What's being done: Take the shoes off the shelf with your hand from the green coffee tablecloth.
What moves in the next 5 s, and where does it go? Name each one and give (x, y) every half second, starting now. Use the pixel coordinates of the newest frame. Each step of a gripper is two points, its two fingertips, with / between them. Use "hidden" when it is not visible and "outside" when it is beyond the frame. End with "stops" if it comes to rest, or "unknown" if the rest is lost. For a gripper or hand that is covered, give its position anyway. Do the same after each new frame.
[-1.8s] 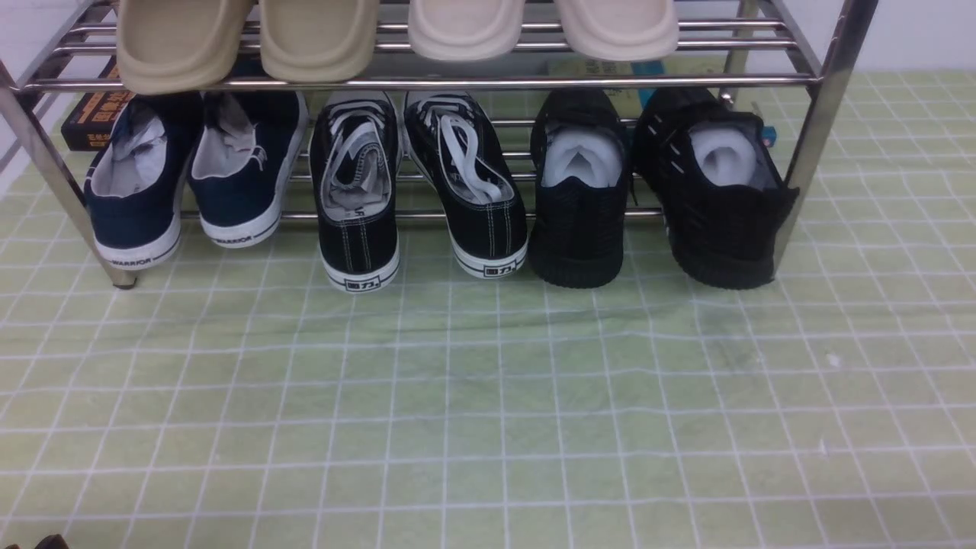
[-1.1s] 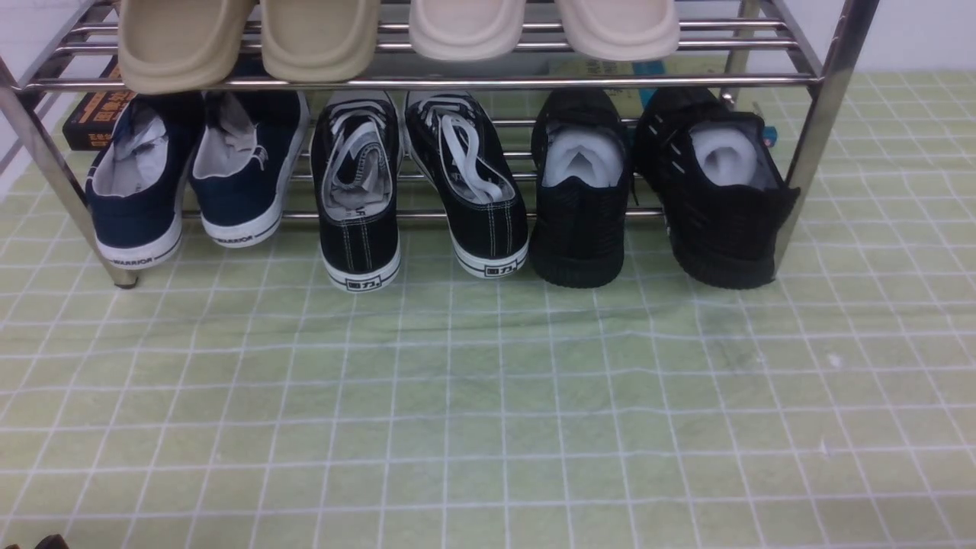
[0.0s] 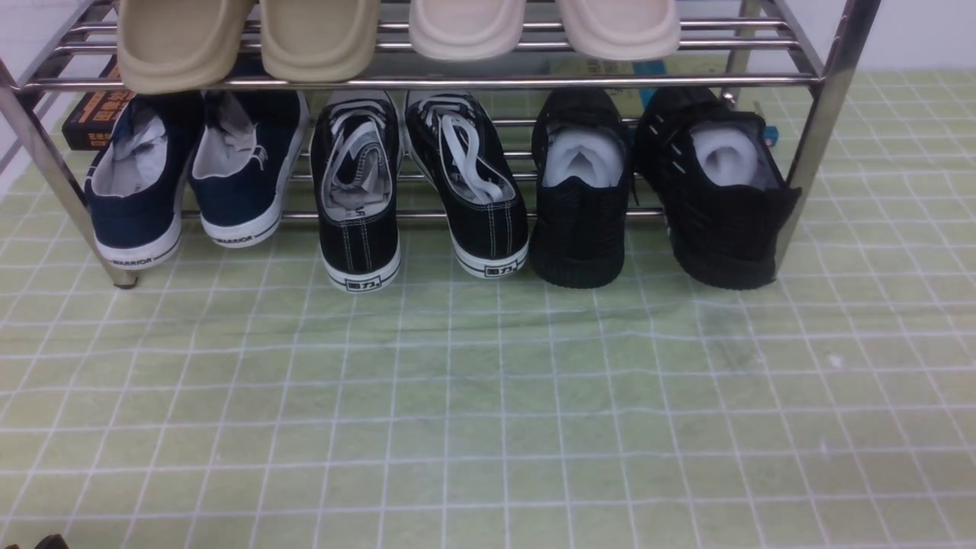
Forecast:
black knit sneaker: (714, 188) (714, 188) (714, 188) (714, 188) (724, 188) (777, 203) (892, 241) (682, 414) (495, 442) (435, 435) (429, 433)
robot's right gripper: outside (971, 357)/(974, 357) (736, 200)/(760, 195) (673, 174)/(716, 159) (680, 193)/(708, 182) (747, 180)/(751, 179) (873, 229)/(879, 228) (649, 453)/(656, 451) (442, 436)/(452, 434) (354, 437)/(415, 433) (554, 290)/(585, 282)

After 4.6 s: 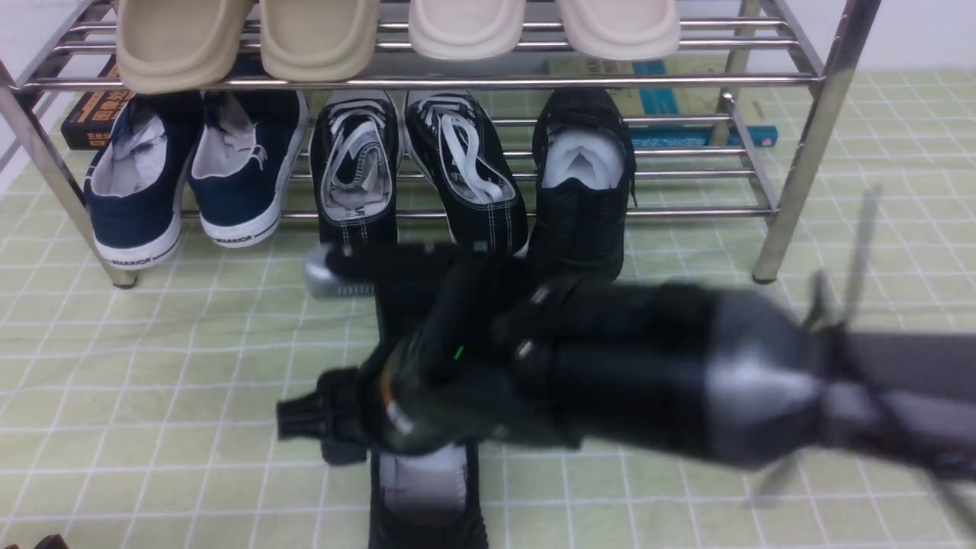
black knit sneaker: (580, 189) (580, 189) (580, 189) (611, 181) (650, 172) (689, 162) (677, 326) (628, 439) (574, 423) (567, 421) (559, 419)
robot's right gripper: (347, 422)/(420, 414) (608, 263)/(612, 262) (540, 166)/(579, 162) (505, 160)/(560, 149) (545, 164)/(558, 162) (634, 126)/(636, 125) (609, 317)/(613, 315) (617, 382)/(621, 381) (548, 390)/(553, 389) (543, 381)/(549, 380) (479, 421)/(525, 415)

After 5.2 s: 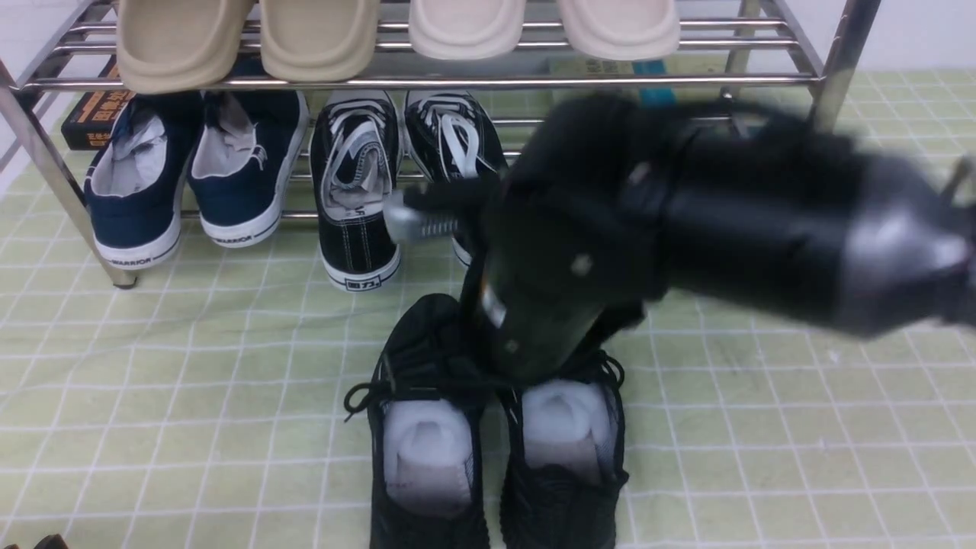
robot's right gripper: (463, 397)/(525, 382) (691, 133)/(693, 132) (890, 321)/(890, 321) (802, 394)/(803, 393) (803, 406)/(805, 404) (877, 452)/(879, 449) outside outside outside stops

